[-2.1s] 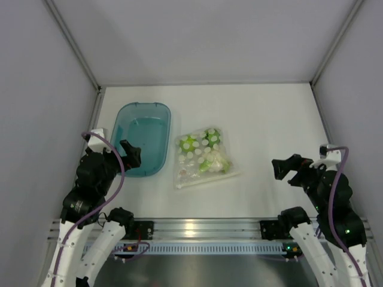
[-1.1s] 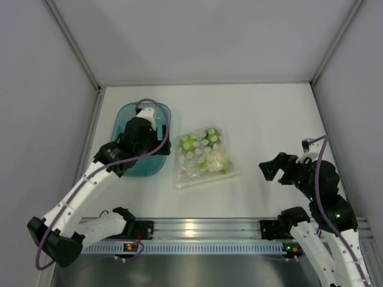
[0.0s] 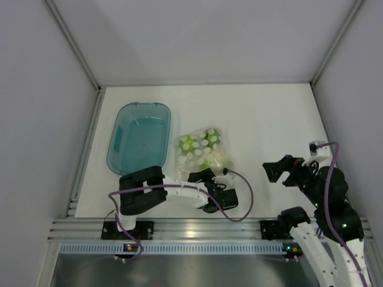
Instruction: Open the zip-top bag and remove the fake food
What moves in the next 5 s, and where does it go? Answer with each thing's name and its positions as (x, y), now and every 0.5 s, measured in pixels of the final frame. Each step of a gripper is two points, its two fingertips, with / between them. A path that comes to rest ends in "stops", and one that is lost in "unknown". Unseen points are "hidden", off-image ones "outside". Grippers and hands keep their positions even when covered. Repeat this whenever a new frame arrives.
clear polka-dot zip-top bag: (203, 158) (205, 155) (214, 145) (213, 132) (224, 133) (228, 136) (231, 139) (233, 142) (234, 145) (234, 146) (235, 148)
fake cauliflower: (214, 162) (217, 161) (222, 143) (216, 126) (220, 129) (222, 133) (226, 135) (228, 138) (228, 140) stops
lime-green fake apple: (188, 143) (189, 146) hidden (206, 152) (226, 148) (236, 146) (241, 149) (243, 153) (244, 157) stops
dark green fake vegetable: (212, 137) (209, 138) hidden (215, 142) (221, 143) (223, 145) (226, 150) (227, 154) stops
robot's left gripper: (191, 173)/(198, 182) (201, 177)/(201, 177) (213, 147)/(213, 147) (214, 124)/(214, 124) (233, 128)/(233, 128) (231, 121)/(231, 121) (233, 122)/(233, 122) (234, 121)/(234, 121) (234, 124)/(234, 124) stops
robot's right gripper: (265, 163)/(285, 163) (265, 163)/(285, 163) (271, 162)/(292, 161) (261, 164)/(281, 159) (250, 163)/(265, 153) (246, 152)/(258, 144) (245, 141)/(256, 132) (243, 138)/(252, 130) (233, 139)/(243, 128) (238, 130)/(250, 122) (238, 132)/(246, 124)

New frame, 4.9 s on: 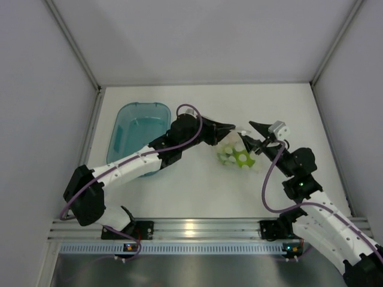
clear polka-dot zip-top bag: (235, 148) (236, 148) (235, 149) (235, 150) (235, 155) (234, 162) (234, 169) (235, 172) (235, 171) (236, 170) (239, 166)
fake cauliflower: (228, 142) (229, 142) (228, 142) (227, 142) (226, 147) (226, 153) (225, 159) (225, 164) (224, 166) (223, 166) (225, 163)
lime-green fake apple: (244, 158) (245, 158) (244, 158) (243, 159) (243, 166) (243, 174) (243, 182) (247, 183) (248, 183) (249, 182) (253, 179)
dark green fake vegetable: (227, 157) (227, 155) (226, 155) (225, 157) (226, 163) (227, 170) (228, 177) (232, 182) (232, 184) (233, 183) (235, 180)
robot's left gripper: (234, 126)/(234, 126) (235, 128)/(235, 128) (234, 128)/(234, 128) (233, 127)/(233, 127) (229, 132)/(235, 121) (220, 115)/(231, 114) (233, 123)/(231, 144) (237, 135)/(233, 147) (237, 139)/(235, 145) (236, 142)/(236, 143) (232, 138)/(231, 140)
robot's right gripper: (239, 130)/(249, 122) (239, 131)/(241, 129) (239, 133)/(241, 130) (239, 134)/(240, 133) (237, 135)/(237, 134) (239, 140)/(239, 140) (238, 148)/(238, 147) (236, 147)/(236, 147) (234, 148)/(234, 148) (234, 148)/(234, 148) (240, 143)/(240, 143)

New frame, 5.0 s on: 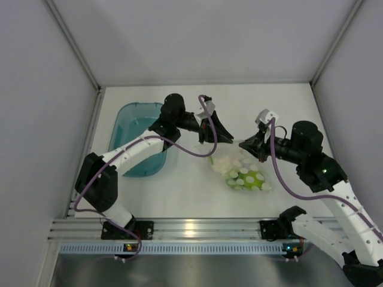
clear polka-dot zip-top bag: (239, 167) (241, 161) (243, 162) (242, 172) (241, 179) (241, 178) (238, 174) (230, 155) (229, 148) (214, 134) (211, 137)
fake cauliflower: (224, 163) (227, 156) (231, 157) (229, 170) (228, 178) (228, 177) (224, 175) (219, 162) (219, 155) (211, 144) (207, 146)
lime-green fake apple: (253, 179) (255, 175) (258, 177) (259, 186) (259, 192) (259, 192) (254, 187) (247, 163) (246, 153) (215, 127) (210, 132)
dark green fake vegetable: (235, 181) (236, 173) (239, 174) (241, 186) (241, 194) (240, 192) (236, 189) (232, 171) (231, 164) (215, 150) hidden
robot's left gripper: (233, 139)/(232, 140) (212, 132)/(212, 133) (203, 132)/(202, 133) (212, 127)/(211, 139) (222, 139)/(221, 150) (224, 150)/(222, 159) (223, 156)/(223, 156) (218, 136)/(218, 136) (214, 125)/(214, 125) (208, 116)/(208, 116) (209, 118)/(209, 118)
robot's right gripper: (239, 144)/(239, 144) (254, 139)/(254, 139) (259, 144)/(260, 143) (244, 155)/(244, 155) (241, 160)/(241, 160) (241, 159)/(241, 159) (240, 155)/(241, 155) (234, 133)/(240, 130) (238, 122)/(256, 125) (227, 127)/(241, 129) (223, 134)/(237, 137)

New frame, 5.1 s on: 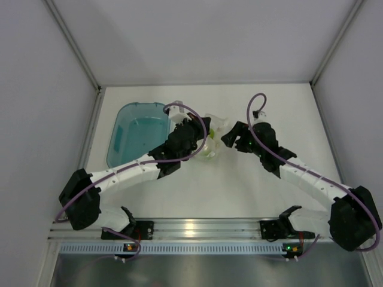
clear polka-dot zip-top bag: (211, 138) (211, 138) (232, 137) (223, 137) (218, 140) (220, 144) (223, 149) (229, 151) (230, 153) (233, 154) (237, 155)
fake cauliflower: (206, 147) (207, 147) (234, 143) (224, 139) (218, 142) (216, 147) (218, 151) (222, 153) (223, 154) (225, 154) (228, 155)
lime-green fake apple: (208, 133) (206, 132) (234, 132) (229, 134) (223, 137) (224, 142) (227, 142) (228, 143) (230, 145) (232, 146) (235, 147)
dark green fake vegetable: hidden hidden (232, 154) (227, 155) (223, 161) (226, 165) (233, 165) (238, 164) (240, 165) (242, 166) (246, 166)
robot's left gripper: (209, 118)/(209, 118) (207, 119)/(207, 119) (206, 121)/(206, 121) (198, 132)/(198, 132) (190, 129)/(198, 128) (205, 121)/(215, 124) (216, 135)/(224, 140) (212, 147)/(218, 157) (212, 151)/(216, 161) (219, 152)/(224, 159) (217, 155)/(223, 165)
robot's right gripper: (222, 138)/(235, 141) (231, 143)/(231, 143) (261, 123)/(262, 123) (246, 131)/(246, 131) (233, 125)/(234, 125) (232, 125)/(233, 125) (232, 127)/(233, 127) (228, 130)/(228, 130) (227, 134)/(228, 134) (231, 134)/(231, 134) (232, 134)/(232, 134)

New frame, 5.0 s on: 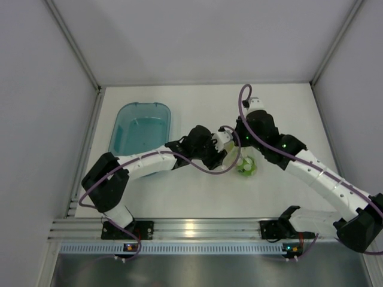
fake cauliflower: (228, 155) (229, 155) (229, 155) (226, 149) (223, 142) (219, 133) (196, 122) (148, 107) (123, 109) (128, 122) (132, 133)
lime-green fake apple: (235, 147) (239, 148) (242, 149) (245, 150) (245, 150) (244, 149) (245, 149) (248, 149) (240, 147) (238, 149) (236, 151)
robot's left gripper: (217, 155)/(222, 164) (219, 163)/(219, 163) (220, 162)/(220, 162) (222, 157)/(222, 157) (217, 150)/(217, 150) (215, 143)/(215, 143) (199, 130)/(199, 130) (147, 116)/(147, 116) (131, 126)/(131, 126) (128, 130)/(146, 124) (150, 119)/(166, 112)
robot's right gripper: (232, 134)/(232, 134) (234, 134)/(234, 134) (234, 132)/(234, 132) (236, 130)/(236, 130) (238, 130)/(238, 130) (237, 130)/(237, 130) (237, 129)/(237, 129) (241, 130)/(242, 130) (249, 130)/(249, 130) (246, 132)/(247, 132) (242, 132)/(242, 132)

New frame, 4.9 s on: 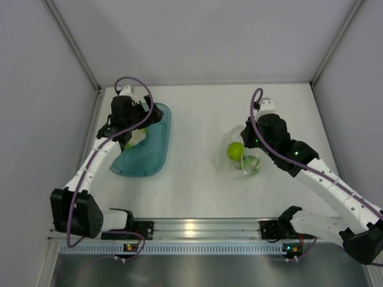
clear polka-dot zip-top bag: (237, 152) (234, 150) (232, 149) (239, 148) (244, 149) (242, 149) (237, 147) (232, 144) (226, 142) (226, 149) (226, 155)
lime-green fake apple: (236, 151) (236, 150) (235, 149) (237, 149) (238, 149) (240, 153) (240, 151) (234, 146) (227, 142) (231, 150) (230, 155)
dark green fake vegetable: (251, 164) (248, 164) (246, 164) (248, 165) (251, 163) (251, 157) (236, 140) (226, 144) (220, 160) (220, 168) (216, 173)
robot's left gripper: (145, 120)/(162, 113) (185, 124)/(200, 122) (224, 134)/(229, 134) (243, 147)/(243, 147) (244, 162)/(244, 162) (240, 174)/(240, 174) (234, 167)/(234, 167) (226, 158)/(226, 158) (224, 149)/(224, 149) (218, 156)/(226, 160) (212, 160)/(227, 171)
robot's right gripper: (242, 133)/(242, 133) (239, 129)/(239, 129) (237, 128)/(237, 128) (243, 126)/(243, 126) (244, 129)/(244, 129) (239, 128)/(239, 128) (239, 132)/(240, 131) (238, 136)/(238, 136) (236, 141)/(236, 141) (242, 144)/(242, 144) (245, 146)/(245, 146)

